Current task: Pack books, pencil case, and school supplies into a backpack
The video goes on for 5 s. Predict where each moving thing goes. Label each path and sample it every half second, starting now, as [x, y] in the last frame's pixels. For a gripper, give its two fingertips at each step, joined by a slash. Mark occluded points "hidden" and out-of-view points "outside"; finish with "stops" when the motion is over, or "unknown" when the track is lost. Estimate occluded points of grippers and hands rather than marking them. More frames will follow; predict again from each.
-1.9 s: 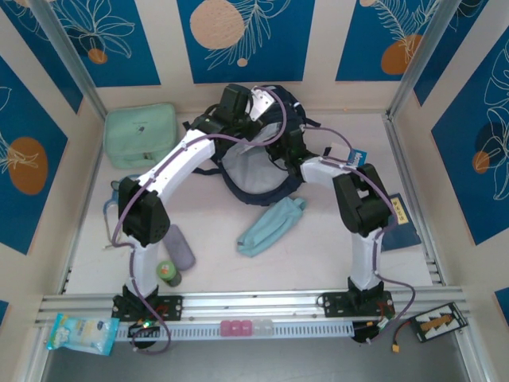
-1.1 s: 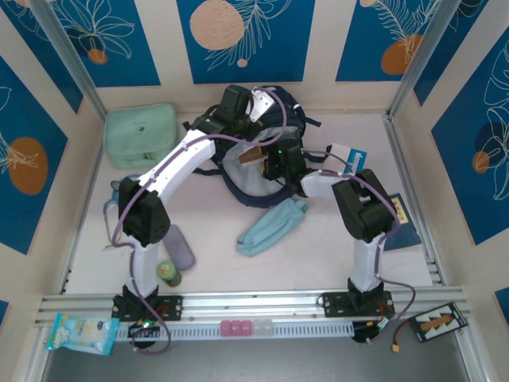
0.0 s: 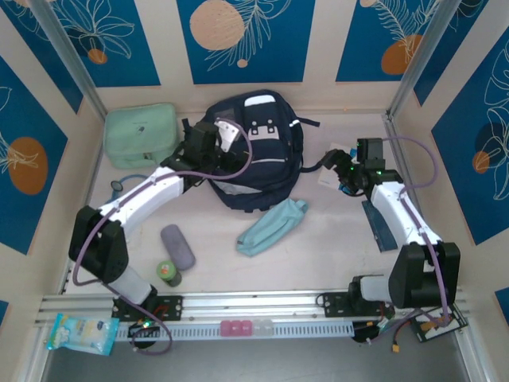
dark blue book with yellow label: [393, 223] [390, 222] [387, 220] [362, 219] [337, 217] [322, 217] [320, 217] [319, 217] [318, 216] [315, 216] [314, 214]
left gripper: [247, 156]/[244, 166] [254, 151]/[251, 162] [260, 146]/[258, 158] [288, 167]/[286, 178] [317, 187]/[313, 198] [333, 201]/[328, 212] [330, 207]/[325, 215] [327, 212]/[322, 219] [317, 211]/[312, 216] [310, 209]/[306, 214] [309, 209]/[305, 214]
right gripper: [323, 161]/[336, 177] [345, 180]/[358, 202] [367, 200]/[380, 227] [352, 205]/[366, 227] [337, 210]/[351, 227] [329, 212]/[343, 226] [332, 210]/[345, 225] [336, 208]/[346, 224] [332, 208]/[344, 222] [329, 210]/[336, 217] [328, 206]/[333, 211]

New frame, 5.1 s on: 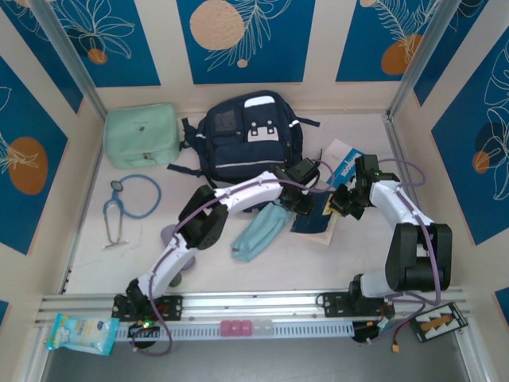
dark blue book with yellow label: [313, 213] [307, 188] [301, 163] [291, 156] [282, 149] [269, 136] [256, 124] [273, 128] [317, 137] [328, 158] [331, 159]
left gripper: [309, 209]/[305, 214] [297, 180]/[287, 190] [286, 150]/[269, 166] [280, 144]/[267, 156] [273, 137]/[266, 146] [262, 127]/[258, 133] [249, 119]/[246, 125] [250, 127]/[246, 135] [257, 144]/[254, 158] [263, 171]/[254, 178] [260, 176]/[255, 180]
right gripper: [328, 205]/[332, 210] [318, 176]/[321, 181] [308, 148]/[310, 152] [307, 146]/[311, 155] [307, 145]/[313, 158] [293, 143]/[298, 160] [270, 139]/[272, 153] [281, 140]/[283, 146] [320, 149]/[322, 154] [330, 167]/[332, 172] [332, 167]/[335, 172]

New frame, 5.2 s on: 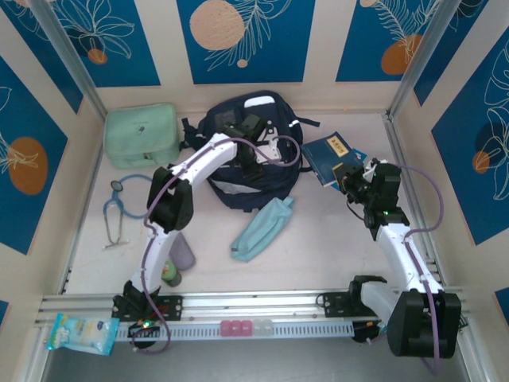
dark blue book with yellow label: [332, 159] [342, 162] [324, 171] [286, 153] [262, 143] [258, 145] [258, 146] hidden hidden hidden hidden
white and blue notebook: [340, 165] [340, 165] [340, 165] [340, 165] [340, 165] [340, 165] [340, 165] [340, 165] [339, 166] [337, 194] [336, 216]
left gripper: [259, 178]/[255, 181] [259, 163]/[255, 166] [259, 133]/[256, 135] [259, 133]/[256, 135] [261, 132]/[257, 135] [263, 131]/[260, 134] [264, 131]/[261, 134] [272, 169]/[259, 178] [271, 171]/[264, 180] [293, 170]/[286, 179] [313, 176]/[306, 185]
right gripper: [333, 167]/[336, 172] [343, 171]/[345, 176] [328, 181]/[330, 185] [292, 159]/[294, 164] [268, 148]/[270, 153] [267, 148]/[269, 160] [283, 156]/[289, 178] [328, 158]/[339, 178] [324, 152]/[336, 173] [326, 180]/[340, 202] [331, 204]/[347, 226]

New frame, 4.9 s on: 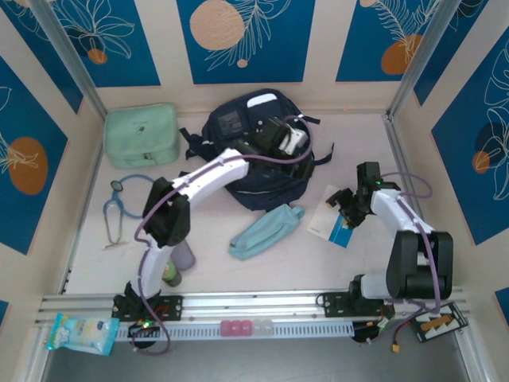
white and blue notebook: [336, 216] [336, 216] [336, 216] [334, 216] [333, 216] [334, 216] [331, 203] [325, 171] [301, 156] [269, 165] [271, 167]
left gripper: [310, 169]/[303, 179] [322, 202]/[317, 209] [326, 215]/[321, 220] [324, 214]/[319, 219] [323, 214]/[318, 218] [322, 213]/[317, 217] [316, 195]/[312, 202] [304, 153]/[300, 165] [284, 135]/[276, 152] [263, 152]/[250, 169] [258, 159]/[254, 166]
right gripper: [328, 202]/[344, 225] [345, 210]/[360, 229] [349, 215]/[364, 232] [345, 215]/[358, 231] [344, 211]/[355, 226] [344, 209]/[352, 221] [338, 199]/[344, 208] [332, 171]/[336, 177] [308, 154]/[312, 159] [278, 159]/[281, 165] [285, 168]/[288, 178]

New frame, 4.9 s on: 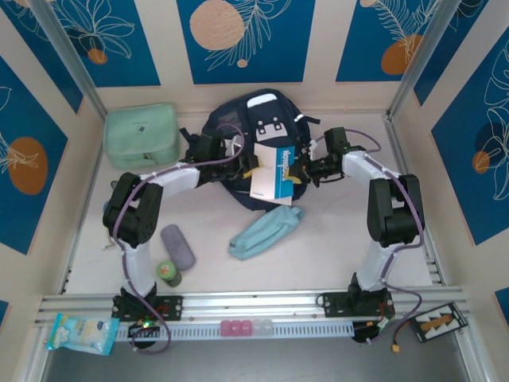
white and blue notebook: [273, 173] [263, 144] [256, 119] [254, 112] [267, 116] [323, 126] [344, 152] [343, 152] [345, 155] [332, 159] [298, 157]
left gripper: [260, 163]/[255, 170] [252, 140]/[247, 146] [245, 120]/[241, 126] [244, 114]/[240, 121] [246, 124]/[243, 131] [263, 158]/[259, 169] [281, 189]/[269, 197] [271, 184]/[263, 188] [268, 170]/[264, 173] [270, 150]/[266, 153] [271, 148]/[267, 151]
right gripper: [285, 170]/[288, 178] [284, 158]/[287, 175] [281, 145]/[283, 168] [268, 131]/[267, 149] [277, 131]/[280, 138] [328, 139]/[330, 145] [346, 162]/[348, 167] [345, 163]/[347, 167] [347, 167]/[349, 172] [335, 170]/[338, 175] [305, 164]/[307, 169]

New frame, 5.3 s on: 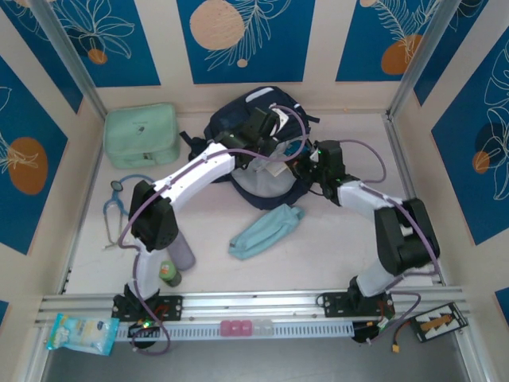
navy backpack: [262, 147] [262, 147] [262, 147] [262, 147] [264, 148] [264, 149] [265, 149] [266, 148] [269, 146] [272, 144] [276, 142]
white and blue notebook: [278, 155] [264, 150] [262, 149] [262, 149] hidden hidden hidden hidden hidden hidden hidden
left gripper: [271, 147]/[267, 150] [270, 142]/[266, 145] [270, 142]/[266, 145] [270, 142]/[266, 145] [267, 149]/[261, 158] [232, 156]/[228, 167] [221, 157]/[213, 168] [223, 157]/[219, 163] [235, 159]/[232, 163] [249, 160]/[246, 164] [255, 161]/[253, 165]
right gripper: [286, 161]/[289, 166] [270, 159]/[273, 165] [269, 154]/[269, 168] [293, 147]/[297, 170] [309, 166]/[319, 188] [273, 172]/[291, 190] [269, 174]/[288, 190] [275, 175]/[292, 191] [280, 171]/[295, 185] [285, 166]/[297, 176] [270, 170]/[276, 183]

